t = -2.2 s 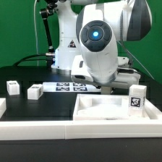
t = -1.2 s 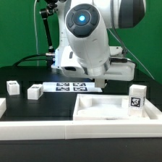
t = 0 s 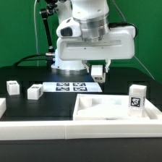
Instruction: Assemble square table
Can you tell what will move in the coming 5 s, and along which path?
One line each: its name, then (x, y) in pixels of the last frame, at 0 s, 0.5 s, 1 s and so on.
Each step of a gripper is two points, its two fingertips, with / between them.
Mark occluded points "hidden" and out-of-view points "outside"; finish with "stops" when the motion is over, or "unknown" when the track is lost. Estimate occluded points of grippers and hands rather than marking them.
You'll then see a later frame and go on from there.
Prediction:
white table leg: (98, 74) (99, 77) (94, 78) (90, 79) (85, 80) (80, 82) (85, 84) (85, 84) (83, 84) (81, 85) (83, 87)
gripper: (93, 73)/(104, 72) (94, 73)/(105, 72) (94, 67)/(105, 67) (86, 70)/(98, 70) (80, 72)/(91, 73) (72, 74)/(84, 75) (80, 77)/(92, 78) (77, 75)/(90, 75) (76, 74)/(90, 74) (74, 76)/(88, 76) (75, 79)/(89, 80)

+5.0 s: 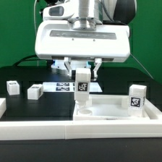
white table leg: (83, 87) (86, 89) (87, 92) (87, 94) (88, 96) (87, 97) (86, 97) stops
gripper: (75, 79)/(89, 80) (79, 81)/(92, 81) (79, 83)/(93, 84) (80, 86)/(94, 87) (81, 90)/(95, 90) (76, 90)/(101, 92) (73, 91)/(103, 92) (69, 82)/(99, 83) (72, 88)/(102, 87) (72, 90)/(102, 86) (69, 89)/(99, 86)

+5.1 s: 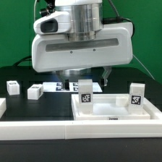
white table leg: (86, 97) (86, 97) (86, 97) (87, 97) (90, 97) (91, 97) (93, 97) (89, 96) (90, 97) stops
white table leg: (136, 99) (136, 99) (137, 99) (138, 98) (140, 97) stops
gripper: (69, 89)/(99, 86) (77, 88)/(91, 87) (78, 88)/(91, 87) (82, 87)/(94, 89) (88, 87)/(96, 90) (92, 87)/(97, 90) (95, 87)/(97, 91) (94, 85)/(100, 94) (88, 86)/(106, 93) (84, 88)/(109, 92) (81, 90)/(111, 90)

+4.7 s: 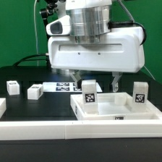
white table leg: (90, 97) (91, 97) (92, 96) (92, 97) (91, 97) (93, 98) stops
gripper: (83, 89)/(110, 91) (80, 90)/(110, 89) (84, 91)/(103, 89) (84, 91)/(98, 89) (84, 90)/(97, 91) (87, 90)/(97, 92) (89, 90)/(96, 93) (83, 89)/(105, 94) (79, 91)/(108, 92) (78, 92)/(109, 91) (77, 94)/(106, 90)

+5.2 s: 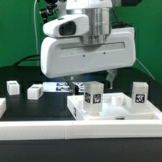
gripper: (77, 94)/(104, 89) (85, 93)/(98, 91) (85, 92)/(99, 92) (86, 92)/(98, 93) (88, 91)/(97, 94) (83, 90)/(108, 94) (80, 91)/(110, 92) (79, 93)/(109, 91) (79, 95)/(107, 90) (83, 94)/(100, 91) (86, 94)/(98, 91)

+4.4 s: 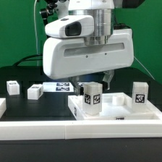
gripper: (81, 95)/(102, 90) (86, 94)/(97, 91) (85, 93)/(99, 92) (86, 92)/(99, 94) (88, 92)/(98, 94) (89, 92)/(98, 94) (82, 91)/(108, 95) (80, 93)/(110, 93) (80, 94)/(110, 92) (79, 95)/(107, 91) (86, 94)/(99, 92)

